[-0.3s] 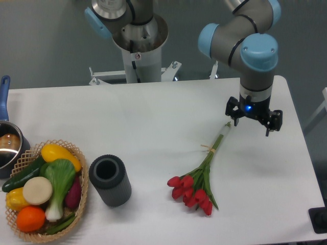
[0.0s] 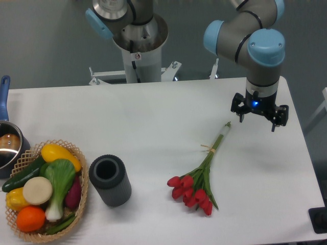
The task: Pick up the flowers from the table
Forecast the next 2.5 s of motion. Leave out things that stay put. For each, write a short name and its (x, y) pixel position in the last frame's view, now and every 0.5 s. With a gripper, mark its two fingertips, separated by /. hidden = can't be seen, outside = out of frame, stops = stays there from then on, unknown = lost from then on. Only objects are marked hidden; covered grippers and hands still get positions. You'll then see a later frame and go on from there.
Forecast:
gripper: (273, 128)/(244, 120) (264, 132)/(235, 124) (245, 150)/(218, 140) (222, 161)/(197, 150) (216, 170)/(194, 159) (203, 168)/(202, 168)

